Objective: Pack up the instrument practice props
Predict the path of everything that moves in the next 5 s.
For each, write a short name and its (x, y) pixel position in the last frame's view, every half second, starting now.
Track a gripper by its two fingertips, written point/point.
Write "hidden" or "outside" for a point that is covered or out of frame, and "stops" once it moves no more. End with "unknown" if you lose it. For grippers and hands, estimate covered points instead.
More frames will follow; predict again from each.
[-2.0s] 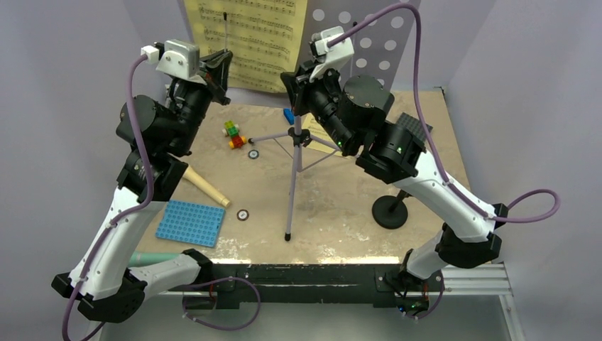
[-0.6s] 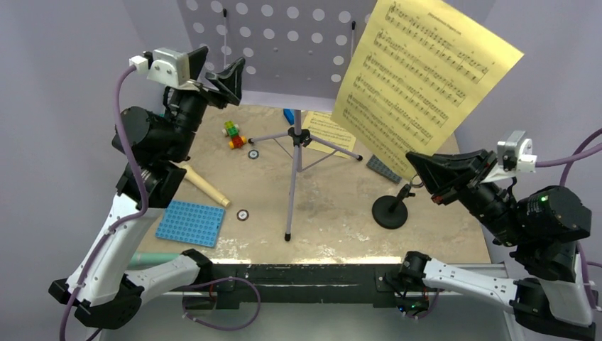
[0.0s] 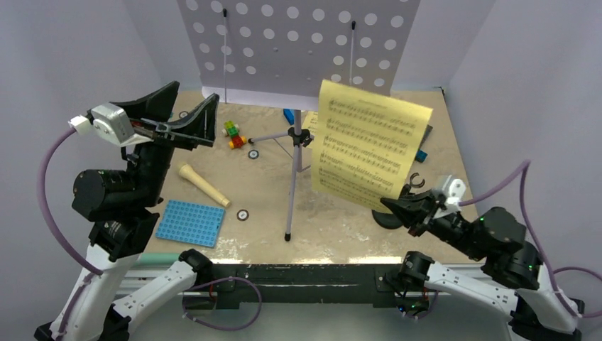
yellow sheet music page: (369, 146) (355, 140) (349, 126) (361, 98) (379, 86) (390, 81) (370, 82) (344, 104) (334, 115) (341, 101) (363, 91)
robot's left gripper: (179, 80)/(216, 92) (195, 118)/(223, 124) (199, 126)/(225, 130) (204, 131)/(229, 135) (210, 134)/(235, 139) (220, 141)/(244, 146) (229, 147)/(252, 151) (238, 153)/(262, 155) (242, 155)/(265, 156) stops
robot's right gripper: (382, 196)/(382, 196) (388, 191)/(388, 191) (387, 160)/(387, 160) (385, 133)/(385, 133) (389, 131)/(389, 131) (381, 102)/(381, 102) (352, 66)/(353, 66) (346, 110)/(346, 110) (346, 119)/(346, 119) (346, 106)/(346, 106) (358, 65)/(359, 65)

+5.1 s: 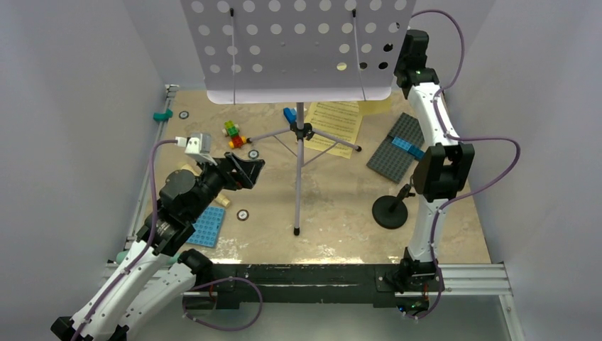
yellow sheet music page: (367, 89) (334, 111) (333, 116) (333, 116) (334, 114) (338, 114) (342, 116) stops
robot's left gripper: (239, 158)/(263, 160) (241, 159)/(264, 161) (242, 161)/(264, 162) (241, 165)/(263, 166) (241, 169)/(263, 169) (242, 169)/(264, 169) (242, 170)/(264, 170) (241, 172)/(264, 170) (252, 148)/(273, 158) (275, 115)/(298, 131) (290, 87)/(312, 100)
robot's right gripper: (358, 64)/(358, 64) (344, 109)/(344, 109) (342, 120)/(347, 123) (343, 122)/(352, 127) (343, 123)/(343, 123) (340, 121)/(348, 124) (346, 114)/(361, 120) (348, 139)/(363, 142) (334, 169)/(347, 165) (334, 183)/(345, 178) (333, 190)/(343, 184)

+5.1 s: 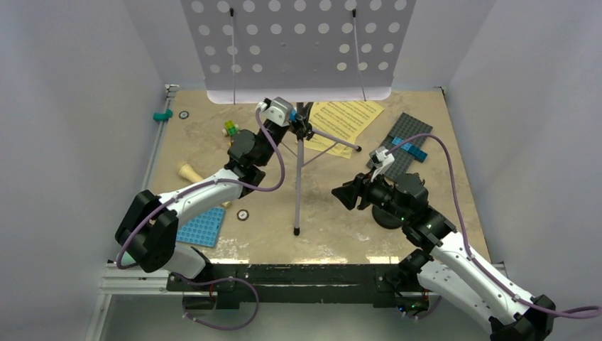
lilac perforated music stand: (299, 80) (299, 80) (294, 84) (277, 97) (266, 104) (267, 106) (272, 106) (274, 101) stops
robot's left gripper: (292, 86)/(313, 98) (303, 84)/(309, 88) (298, 88)/(304, 92) (287, 106)/(292, 110) (279, 112)/(284, 116) (282, 112)/(288, 116) (283, 112)/(289, 116) stops
robot's right gripper: (333, 190)/(343, 184) (332, 190)/(342, 184) (333, 191)/(343, 185) (323, 190)/(335, 184) (292, 161)/(302, 160) (282, 162)/(288, 163) (285, 162)/(285, 162) (290, 158)/(291, 156) (287, 151)/(288, 150) (295, 159)/(312, 143) (288, 196)/(303, 183)

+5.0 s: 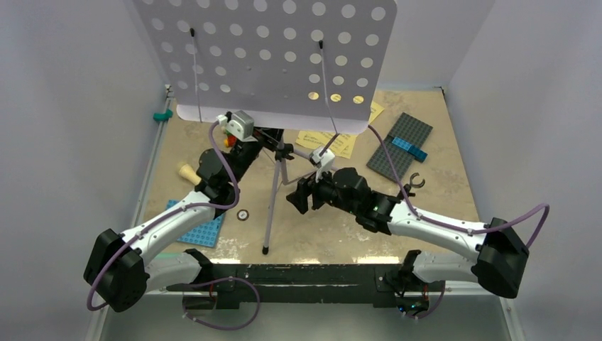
robot's left gripper: (284, 108)/(289, 112) (279, 111)/(285, 114) (279, 111)/(285, 115) (278, 110)/(284, 114) (281, 111)/(286, 114) (281, 111)/(287, 114) (281, 109)/(287, 112) (281, 110)/(287, 113) (281, 110)/(287, 113) (283, 112)/(289, 115) (284, 122)/(290, 125)
robot's right gripper: (287, 196)/(303, 184) (287, 172)/(293, 175) (281, 160)/(284, 167) (285, 155)/(286, 158) (283, 158)/(285, 163) (283, 159)/(284, 160) (284, 156)/(284, 156) (284, 163)/(292, 154) (291, 183)/(308, 165) (293, 215)/(306, 200) (302, 185)/(314, 181)

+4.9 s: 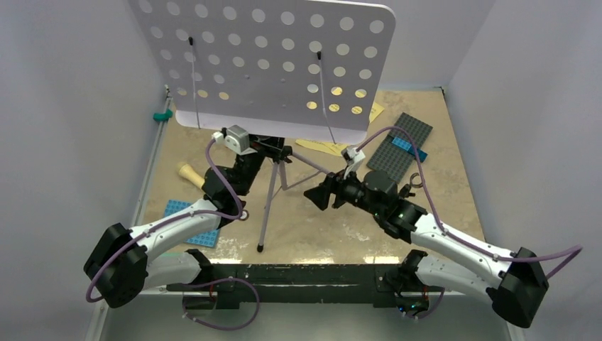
lilac perforated music stand: (272, 106) (268, 113) (262, 119) (265, 123) (266, 126) (263, 127) (260, 126) (265, 117) (276, 113) (283, 112) (278, 117)
robot's left gripper: (285, 119)/(291, 122) (283, 127)/(289, 130) (280, 137)/(286, 140) (283, 144)/(290, 148) (283, 149)/(290, 152) (283, 151)/(290, 155) (285, 148)/(292, 151) (287, 145)/(293, 147) (292, 144)/(298, 147) stops
robot's right gripper: (305, 193)/(319, 185) (287, 175)/(293, 175) (291, 200)/(299, 191) (279, 206)/(290, 194) (271, 188)/(282, 180) (278, 185)/(282, 182) (290, 190)/(294, 186) (291, 200)/(295, 196) (290, 209)/(294, 205) (292, 218)/(296, 214) (294, 223)/(297, 219)

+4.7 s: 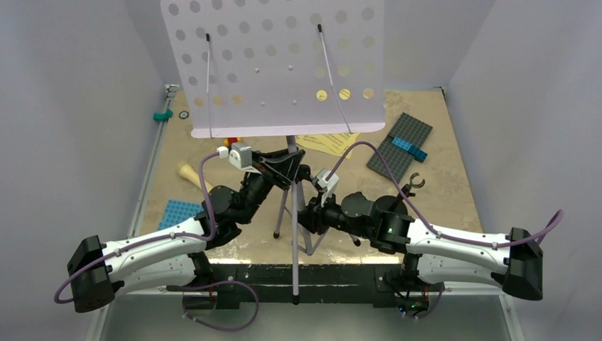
lilac perforated music stand: (283, 112) (273, 120) (277, 120) (281, 120) (282, 120) (285, 125) (301, 140) (308, 150) (306, 154) (302, 156) (300, 157)
robot's left gripper: (297, 148)/(302, 150) (288, 151)/(293, 152) (293, 149)/(300, 151) (287, 143)/(295, 145) (287, 143)/(296, 145) (287, 151)/(296, 153) (296, 156)/(296, 156) (297, 161)/(297, 161) (289, 161)/(290, 161) (272, 162)/(288, 164) (283, 180)/(304, 180)
robot's right gripper: (293, 218)/(296, 214) (296, 228)/(299, 224) (297, 229)/(300, 225) (296, 224)/(299, 221) (294, 225)/(298, 222) (294, 230)/(297, 227) (297, 217)/(302, 216) (302, 214)/(308, 212) stops

